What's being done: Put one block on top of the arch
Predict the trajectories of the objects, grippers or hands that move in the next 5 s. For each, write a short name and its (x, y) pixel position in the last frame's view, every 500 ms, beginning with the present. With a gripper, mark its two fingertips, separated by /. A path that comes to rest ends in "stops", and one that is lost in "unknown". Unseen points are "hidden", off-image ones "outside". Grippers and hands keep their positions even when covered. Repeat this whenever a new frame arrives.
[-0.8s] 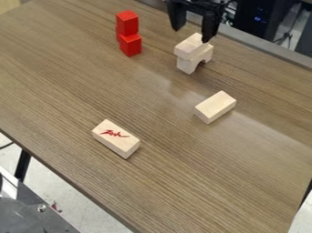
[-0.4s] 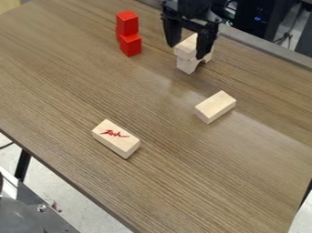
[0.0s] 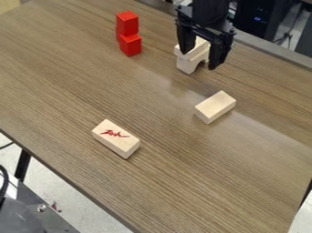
plain rectangular wooden block: (215, 107) (215, 107) (215, 107) (215, 107) (215, 107) (214, 107) (214, 107) (212, 101) (206, 76) (200, 51) (197, 36)
black robot gripper: (185, 53)/(213, 69) (192, 65)/(219, 83) (199, 78)/(225, 98) (202, 86)/(226, 107) (201, 90)/(226, 111) (198, 96)/(222, 116) (195, 105)/(215, 121) (194, 100)/(213, 116) (188, 76)/(208, 89) (182, 52)/(203, 63) (180, 38)/(201, 48)

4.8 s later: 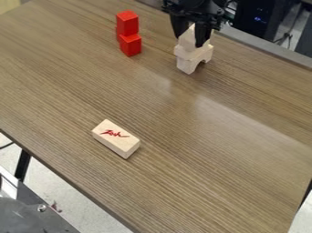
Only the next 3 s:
plain rectangular wooden block: (196, 36) (199, 36) (202, 37) (201, 39) (199, 41) (196, 43) (196, 38)
black robot gripper: (179, 38)/(200, 47) (182, 39)/(203, 48) (185, 40)/(206, 50) (185, 43)/(206, 52) (183, 44)/(203, 53) (180, 44)/(200, 53) (179, 40)/(199, 49)

